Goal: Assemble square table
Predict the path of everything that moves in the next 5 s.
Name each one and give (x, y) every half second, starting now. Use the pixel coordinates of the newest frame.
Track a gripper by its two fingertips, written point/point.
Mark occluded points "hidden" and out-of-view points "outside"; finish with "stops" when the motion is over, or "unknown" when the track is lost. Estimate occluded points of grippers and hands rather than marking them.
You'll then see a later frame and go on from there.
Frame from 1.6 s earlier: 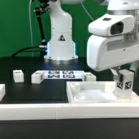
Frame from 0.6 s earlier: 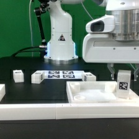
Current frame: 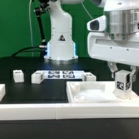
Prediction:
gripper: (119, 78)/(129, 81) (120, 78)/(129, 81) (115, 77)/(138, 82) (113, 79)/outside (119, 80)/outside (119, 82)/outside (117, 83)/(137, 79) (121, 82)/(133, 79) (122, 81)/(132, 80) (120, 81)/(132, 81) (119, 81)/(131, 82)

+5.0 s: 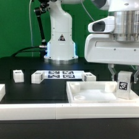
gripper: (119, 81)/(131, 82) (120, 80)/(129, 83) (119, 80)/(130, 83) (116, 81)/outside (116, 80)/outside (116, 81)/outside (117, 82)/(138, 78) (121, 81)/(131, 80) (120, 81)/(131, 80) (119, 81)/(131, 82) (119, 80)/(131, 82)

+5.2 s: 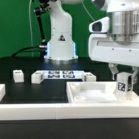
gripper: (120, 80)/(130, 82) (124, 80)/(130, 82) (126, 79)/(131, 83) (120, 78)/(137, 84) (117, 80)/outside (114, 81)/outside (112, 82)/(138, 80) (117, 82)/(129, 81) (118, 81)/(130, 81) (119, 80)/(130, 82) (120, 80)/(129, 82)

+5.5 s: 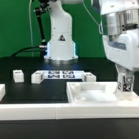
white table leg with markers: (125, 87) (124, 87) (124, 87) (124, 87) (124, 87) (124, 87) (121, 87) (118, 87) (115, 87) stops
white square tabletop: (98, 94) (97, 93) (96, 94) (96, 94) (96, 94) (96, 94) (95, 93) (94, 92) stops
gripper: (125, 80)/(128, 82) (126, 80)/(126, 83) (122, 77)/(127, 85) (116, 78)/(133, 85) (111, 79)/(136, 82) (109, 80)/(136, 81) (113, 81)/(131, 81) (116, 81)/(128, 81) (110, 80)/(122, 82) (105, 78)/(129, 82) (108, 78)/(134, 79)

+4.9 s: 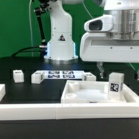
gripper: (108, 77)/(134, 79) (111, 78)/(137, 79) (112, 75)/(137, 74) (109, 74)/(132, 73) (101, 72)/(121, 70) (96, 72)/(115, 71) (88, 74)/(106, 73) (87, 74)/(105, 73) (88, 74)/(105, 72) (85, 75)/(102, 72) (81, 75)/(99, 72)

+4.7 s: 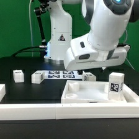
white table leg with markers: (89, 78) (89, 78) (89, 78) (89, 78) (89, 77) (88, 77) (86, 74) (78, 63) (77, 63) (75, 61) (73, 61)
gripper: (81, 73)/(99, 71) (80, 75)/(98, 73) (80, 77)/(97, 75) (80, 78)/(97, 76) (81, 79)/(98, 78) (85, 79)/(93, 79) (83, 77)/(90, 76) (74, 61)/(83, 60) (73, 62)/(81, 61) (71, 58)/(80, 57) (68, 57)/(78, 56)

